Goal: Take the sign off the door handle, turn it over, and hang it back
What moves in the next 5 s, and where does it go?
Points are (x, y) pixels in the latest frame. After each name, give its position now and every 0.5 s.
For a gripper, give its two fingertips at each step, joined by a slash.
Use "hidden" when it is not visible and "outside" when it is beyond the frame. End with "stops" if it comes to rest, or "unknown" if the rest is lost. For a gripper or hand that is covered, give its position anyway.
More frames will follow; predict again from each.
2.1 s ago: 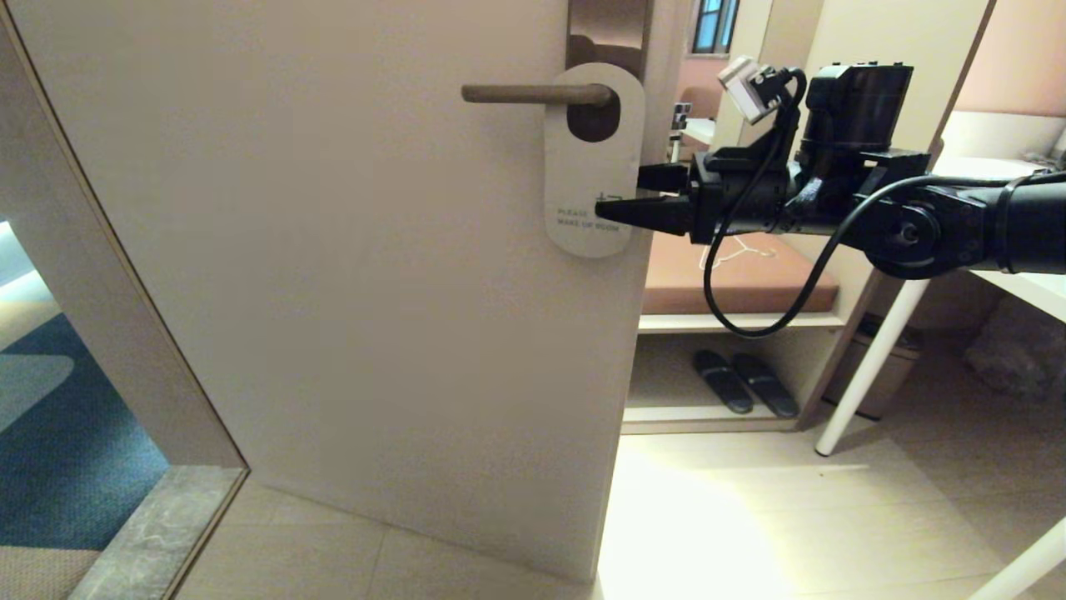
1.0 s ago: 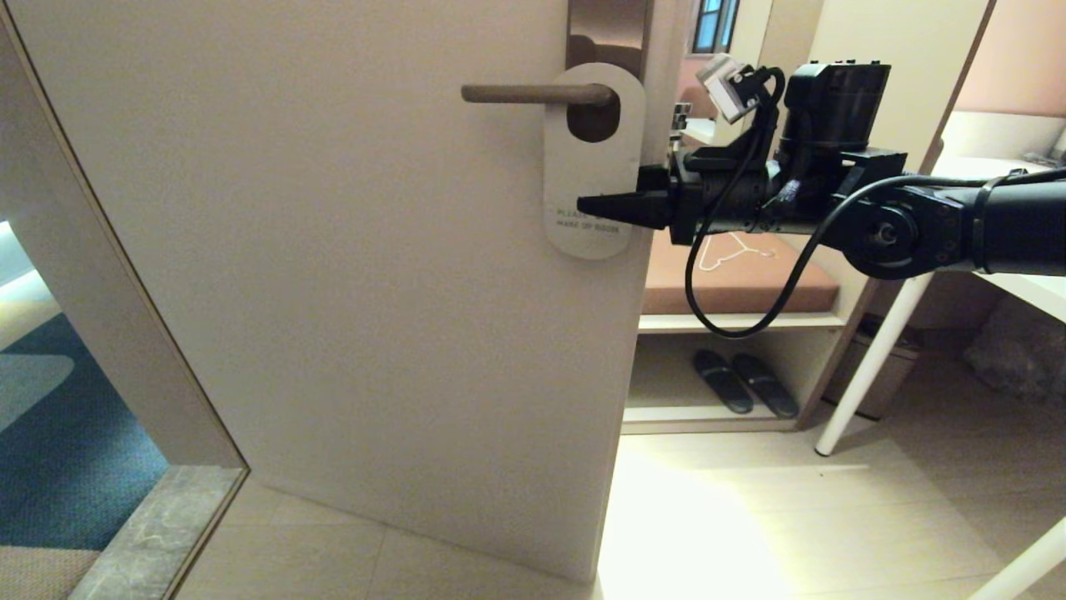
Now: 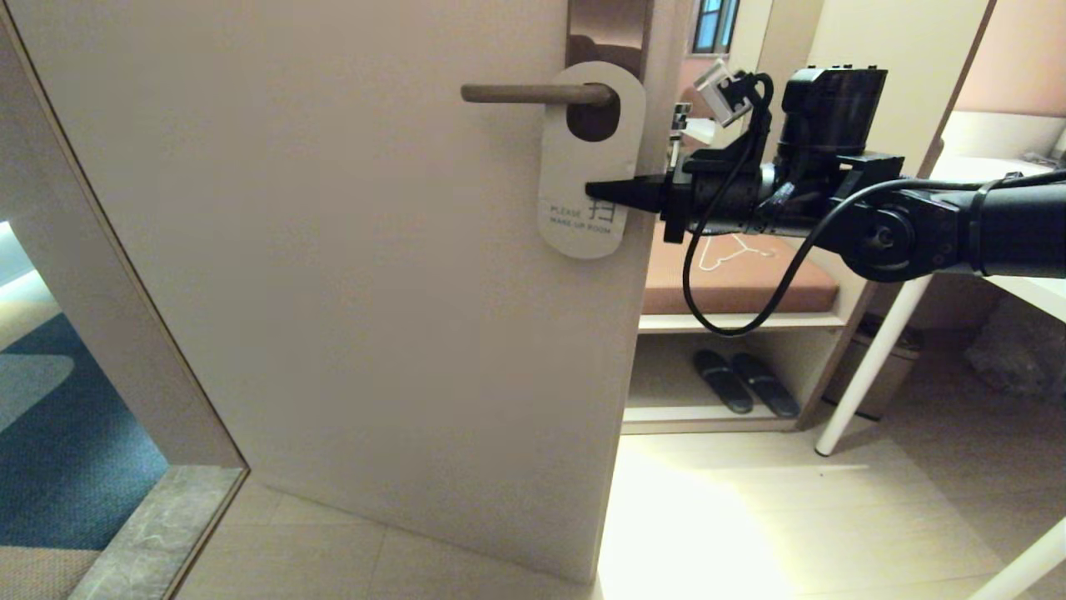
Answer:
white door hanger sign: (591, 162) (580, 160) (566, 154) (554, 142) (529, 133) (511, 127) (505, 128) (500, 130) (494, 132) (482, 140) (466, 150)
robot's right gripper: (587, 184)/(587, 183) (575, 183)/(576, 183) (557, 180)/(558, 180) (544, 174)/(545, 173) (523, 153)/(524, 152) (501, 132)/(502, 132) (502, 130)/(504, 129) (517, 139)/(519, 138) (507, 131)/(509, 130) (487, 121)/(488, 121) (465, 132)/(467, 131)

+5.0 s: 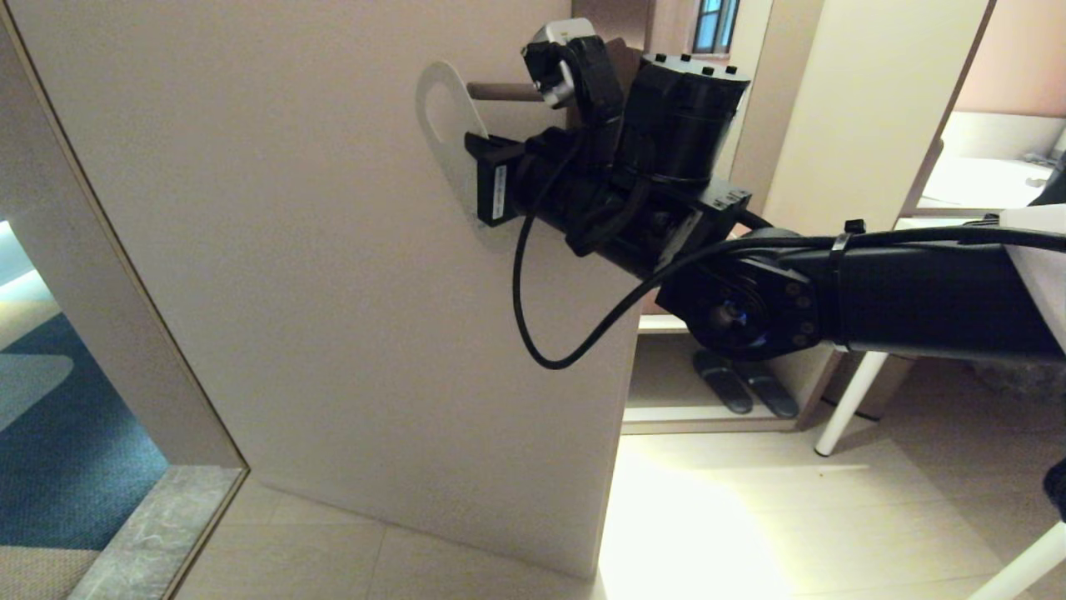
white door hanger sign: (466, 150) (487, 169) (544, 170) (568, 178) (559, 195) (512, 210) (441, 236) (408, 248) (400, 248) (388, 226) (373, 207)
robot's left gripper: outside outside outside outside outside outside outside outside outside outside (136, 411)/(137, 412)
robot's right gripper: (465, 132)/(467, 131) (471, 137)/(473, 136) (537, 118)/(539, 118) (577, 152)/(579, 152) (550, 156)/(552, 155) (492, 168)/(494, 167) (424, 204)/(426, 204) (399, 228)/(401, 227) (393, 220)/(395, 220) (385, 198)/(387, 197) (366, 172)/(369, 171)

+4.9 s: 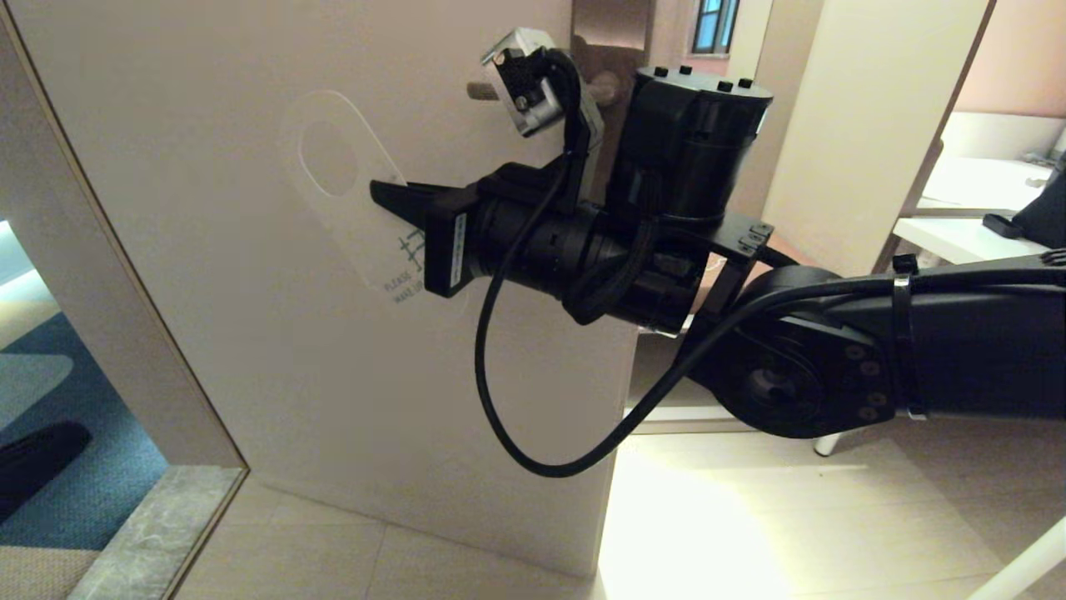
white door hanger sign: (378, 210) (359, 200) (340, 190) (324, 185) (320, 203) (330, 199) (350, 182) (370, 165) (340, 163) (305, 163) (282, 150)
robot's left gripper: (84, 432)/(86, 433) (215, 342)/(244, 353) (239, 317)/(286, 326) (265, 313)/(302, 313) (277, 298)/(299, 290) (284, 282)/(305, 275) (294, 295)/(321, 298) (312, 270)/(341, 271) (328, 254)/(350, 245) (354, 256)/(373, 250) (361, 248)/(381, 242)
robot's right gripper: (369, 181)/(372, 180) (360, 159)/(362, 159) (352, 150)/(355, 150) (319, 157)/(321, 156) (323, 174)/(325, 174) (324, 171)/(326, 170) (386, 139)/(387, 139) (377, 128)/(378, 128) (334, 115)/(336, 116) (311, 125)/(313, 125) (287, 109)/(289, 109)

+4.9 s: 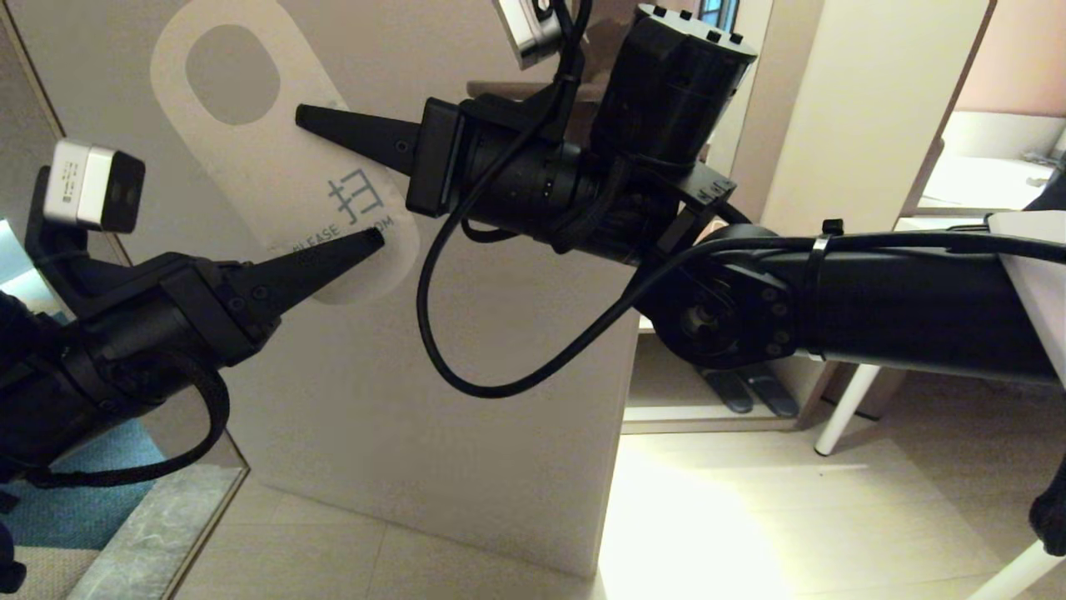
white door hanger sign: (285, 147) (266, 172) (264, 173) (265, 180) (264, 185) (248, 190) (231, 197) (213, 194) (191, 192) (167, 197) (128, 226)
robot's left gripper: (362, 251)/(381, 246) (357, 240)/(378, 231) (353, 241)/(372, 233) (350, 234)/(350, 234) (340, 227)/(340, 227) (340, 241)/(340, 241) (325, 245)/(325, 245) (312, 244)/(312, 244) (296, 240)/(296, 239) (276, 256)/(276, 256) (242, 276)/(242, 277)
robot's right gripper: (291, 107)/(293, 108) (273, 130)/(276, 130) (272, 131)/(274, 132) (276, 143)/(278, 144) (280, 165)/(282, 165) (263, 169)/(297, 169) (243, 140)/(325, 142) (340, 35)/(431, 60) (421, 27)/(522, 37) outside/(634, 5) (671, 79)/(744, 77)

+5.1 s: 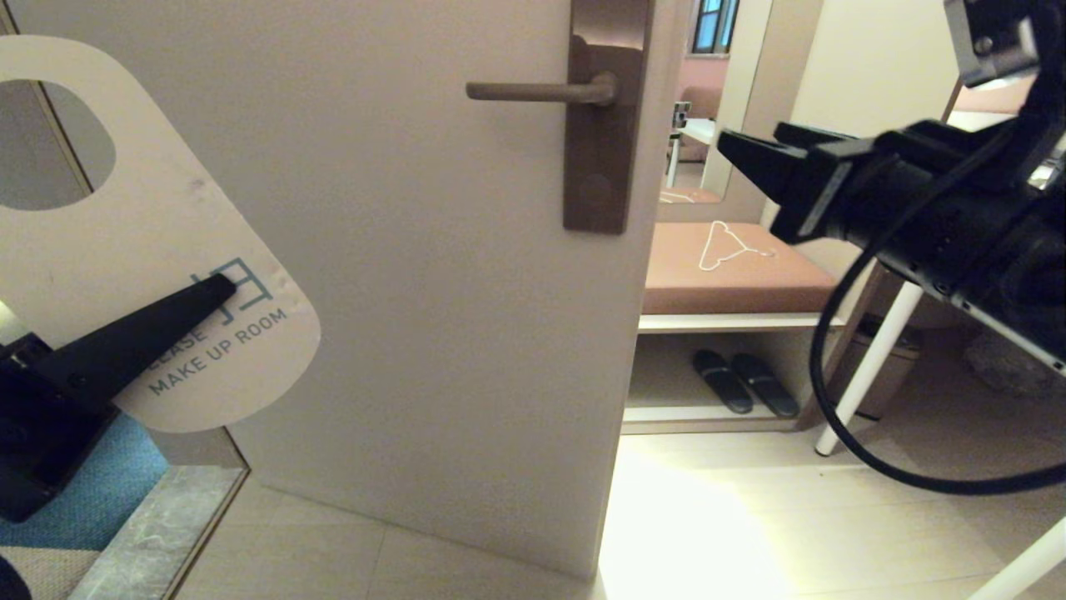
white door hanger sign: (117, 235) (88, 242) (92, 267) (56, 310) (70, 331) (126, 311) (203, 227) (291, 160) (360, 148) (394, 150) (418, 140)
robot's left gripper: (235, 290)/(235, 291) (216, 300)/(216, 301) (217, 325)/(217, 327) (189, 368)/(189, 370) (182, 379)/(183, 381) (237, 380)/(238, 382) (268, 261)/(270, 261) (347, 212)/(349, 213) (399, 194)/(401, 195) (422, 187)/(424, 188) (446, 176)/(448, 176)
robot's right gripper: (721, 128)/(777, 123) (987, 296)/(989, 296) outside outside outside stops

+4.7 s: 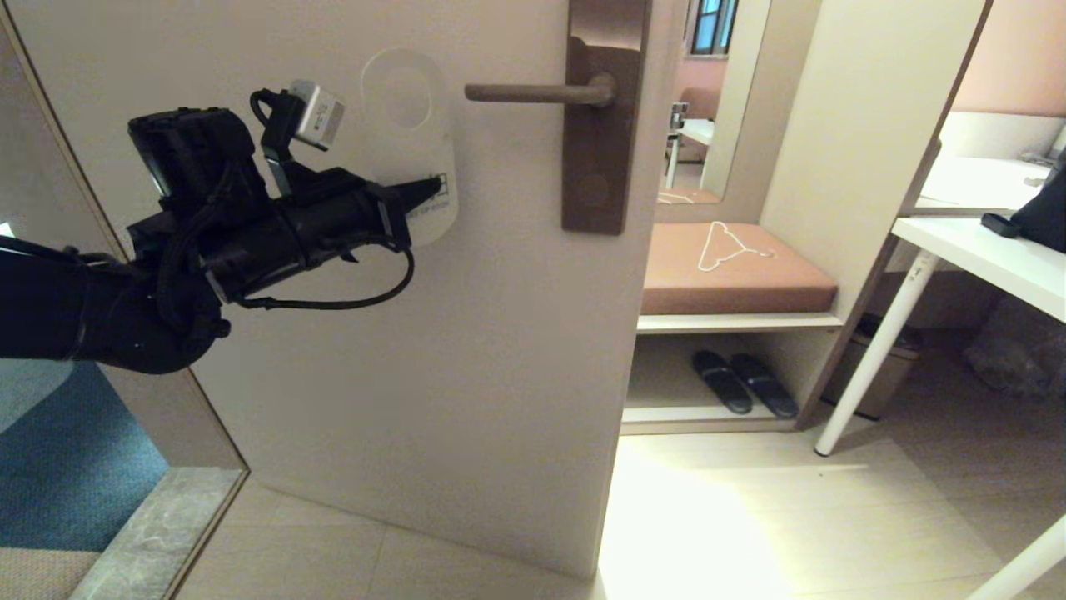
white door hanger sign: (408, 148) (425, 134) (433, 138) (447, 137) (460, 136) (473, 135) (486, 134) (504, 131) (524, 130) (537, 138) (548, 152)
robot's left gripper: (435, 186)/(436, 187) (450, 172)/(452, 173) (457, 182)/(458, 183) (462, 179)/(464, 179) (488, 173)/(490, 174) (503, 174)/(504, 175) (505, 174)/(507, 174) (513, 173)/(515, 175) (522, 170)/(525, 171) (540, 180)/(542, 182) (556, 187)/(558, 188)

